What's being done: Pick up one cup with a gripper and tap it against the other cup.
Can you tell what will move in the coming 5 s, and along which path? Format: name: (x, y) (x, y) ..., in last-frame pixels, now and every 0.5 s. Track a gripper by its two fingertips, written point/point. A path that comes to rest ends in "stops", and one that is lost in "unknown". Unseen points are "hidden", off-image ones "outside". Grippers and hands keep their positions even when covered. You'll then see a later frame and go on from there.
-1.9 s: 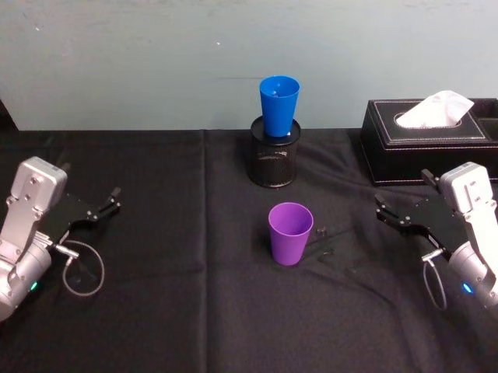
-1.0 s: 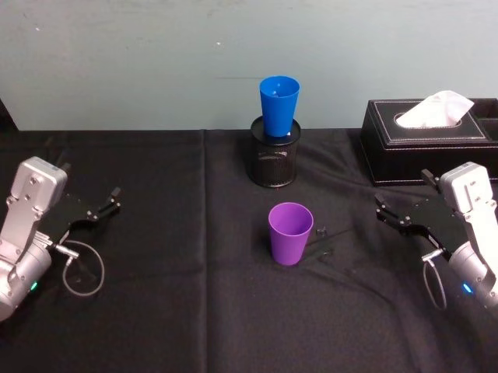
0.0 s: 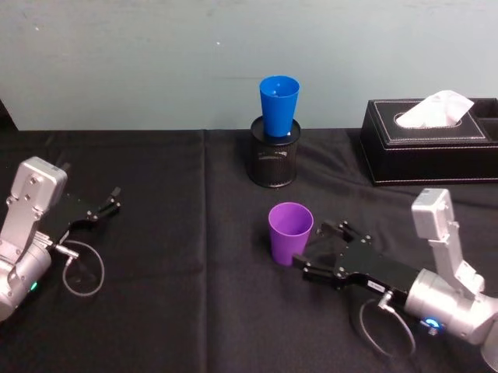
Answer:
purple plastic cup: (289, 232) (289, 232) (289, 231) (289, 230) (303, 188) (308, 169) stops
robot's right gripper: (297, 258)/(325, 225) (277, 244)/(306, 213) (270, 237)/(300, 209) (272, 233)/(295, 211) (284, 187)/(312, 168) (289, 168)/(319, 151) stops

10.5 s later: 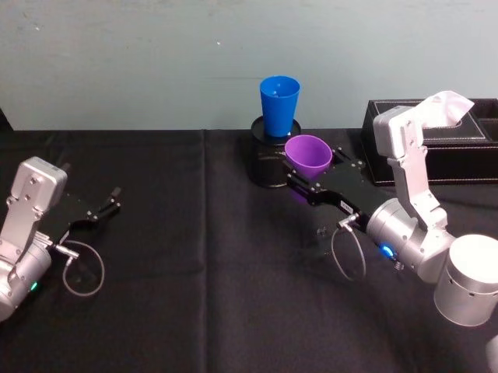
purple plastic cup: (307, 166) (294, 143) (287, 131) stops
robot's right gripper: (287, 164)/(318, 148) (275, 135)/(305, 122) (267, 123)/(297, 113) stops

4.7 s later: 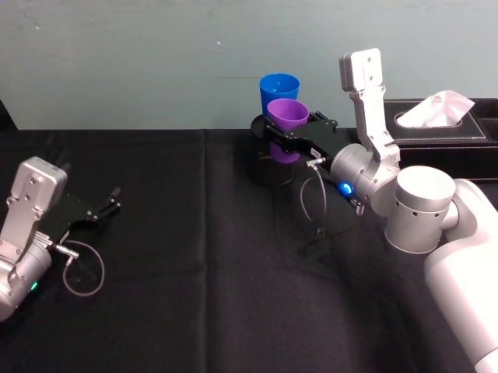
purple plastic cup: (287, 129) (287, 129) (287, 129) (287, 129) (287, 129) (287, 129) (287, 129) (287, 129) (287, 129) (294, 151) (301, 173)
robot's right gripper: (268, 122)/(298, 113) (268, 122)/(298, 113) (268, 122)/(298, 113) (268, 122)/(298, 113) (268, 122)/(298, 113) (268, 122)/(298, 113) (268, 122)/(298, 113) (268, 122)/(298, 113) (268, 122)/(298, 113) (268, 122)/(298, 113) (276, 148)/(307, 138)

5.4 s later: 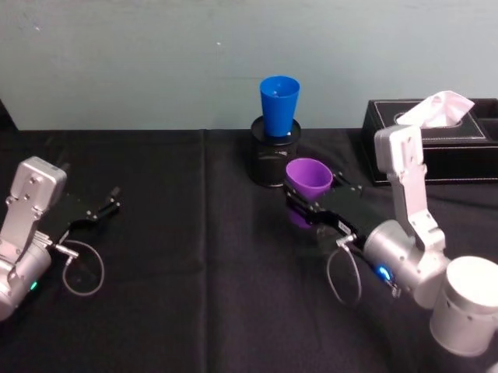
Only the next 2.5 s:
purple plastic cup: (307, 191) (304, 216) (304, 226) stops
robot's right gripper: (288, 185)/(319, 173) (285, 213)/(316, 199) (282, 222)/(318, 207) (289, 193)/(335, 175) (364, 182)/(414, 171) (366, 190)/(416, 179)

